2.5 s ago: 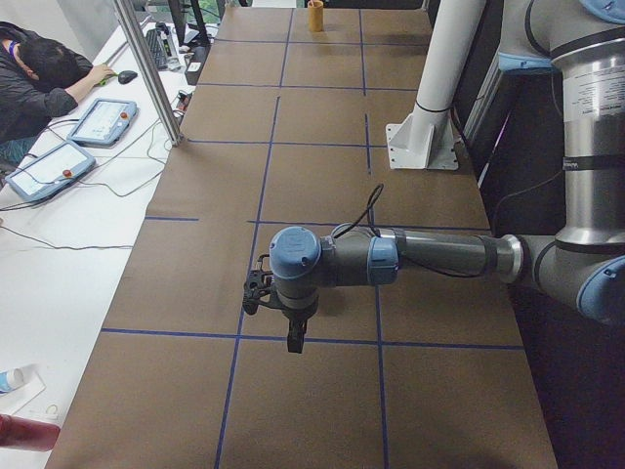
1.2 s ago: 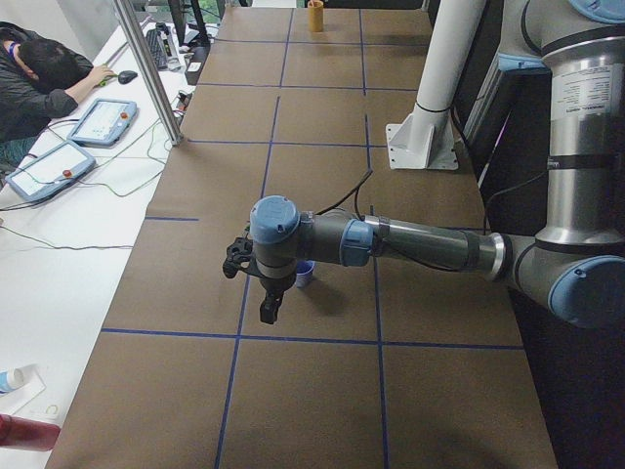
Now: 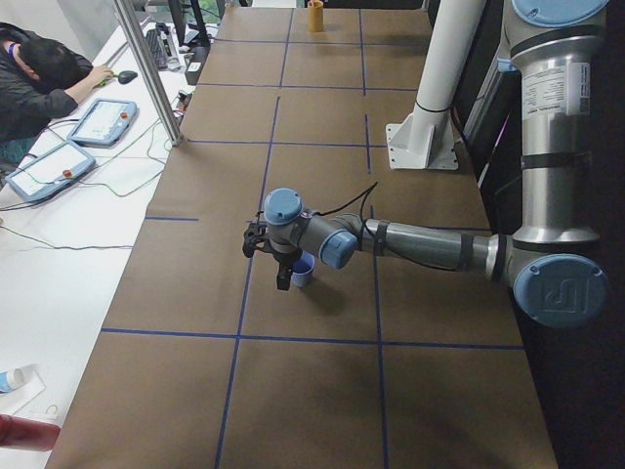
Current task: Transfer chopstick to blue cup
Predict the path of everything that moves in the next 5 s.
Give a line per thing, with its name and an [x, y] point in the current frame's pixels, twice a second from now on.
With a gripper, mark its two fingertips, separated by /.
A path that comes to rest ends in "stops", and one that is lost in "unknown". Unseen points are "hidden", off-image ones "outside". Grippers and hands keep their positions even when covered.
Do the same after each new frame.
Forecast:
blue cup: [303, 270] [303, 270] [303, 270] [301, 265] [298, 254] [300, 224] [306, 179] [312, 138] stops
robot's left gripper: [286, 286]/[293, 258] [292, 287]/[298, 260] [296, 291]/[302, 266] [298, 286]/[300, 274] [297, 274]/[297, 272] [290, 239]/[290, 238] [305, 177]/[305, 176] [313, 143]/[313, 142] [316, 138]/[315, 137] [316, 140]/[316, 133] [314, 137]/[314, 120]

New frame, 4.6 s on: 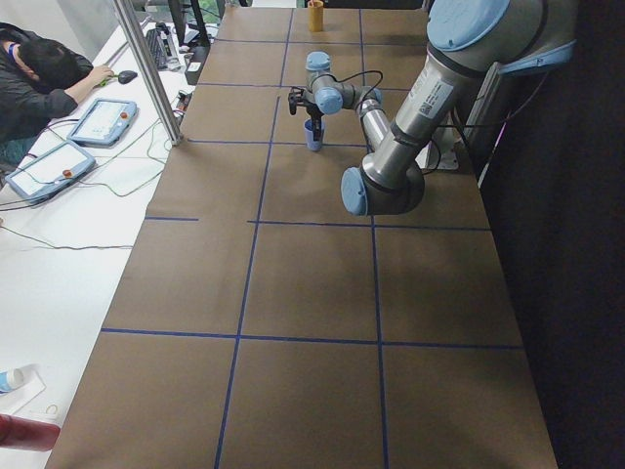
robot's left gripper: [316, 141]/[316, 132] [313, 138]/[314, 121] [296, 171]/[305, 153] [274, 239]/[288, 216] [278, 316]/[289, 284] [280, 332]/[290, 298] [278, 329]/[289, 296] [280, 327]/[290, 294] [280, 327]/[291, 294] [282, 326]/[293, 293] [287, 325]/[297, 292]
robot's right gripper: [328, 16]/[326, 9] [328, 16]/[326, 9] [328, 16]/[326, 9] [328, 16]/[326, 9] [328, 16]/[326, 9] [328, 15]/[327, 8] [318, 10]/[319, 3] [310, 9]/[314, 1] [308, 10]/[311, 2] [307, 6]/[308, 5] outside

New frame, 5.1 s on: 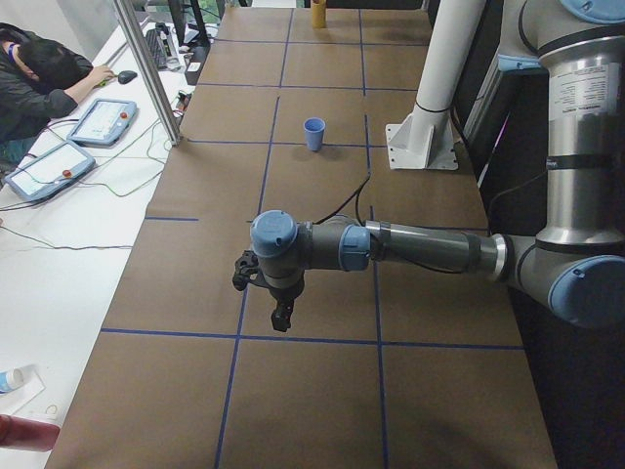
pink chopstick: hidden hidden hidden hidden hidden [304, 75] [305, 89] [307, 104] [307, 113] [307, 115] [307, 118]
robot's right gripper: outside outside outside [297, 2]/[297, 2] [290, 35]/[290, 34] [290, 63]/[291, 62] [291, 78]/[292, 77] [293, 92]/[294, 91] [298, 103]/[299, 102] [297, 108]/[300, 105] [290, 107]/[300, 96]

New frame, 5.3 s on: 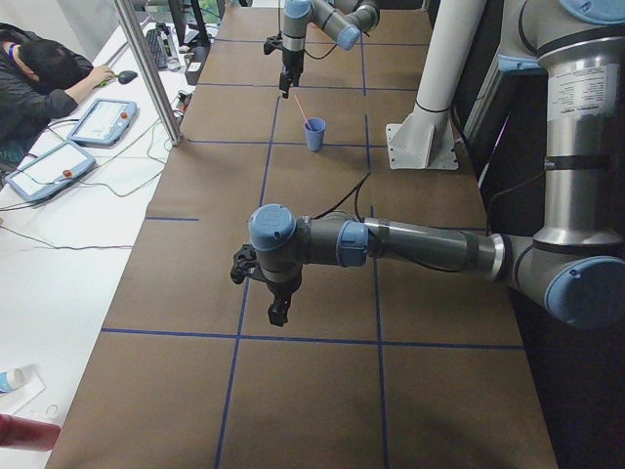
robot's left gripper: [284, 321]/[295, 288] [286, 326]/[297, 293] [288, 330]/[298, 297] [291, 336]/[300, 302] stops
robot's right gripper: [286, 99]/[295, 88] [277, 77]/[282, 67] [276, 52]/[277, 43] [293, 27]/[290, 20] [318, 17]/[315, 10] [326, 17]/[323, 10] stops

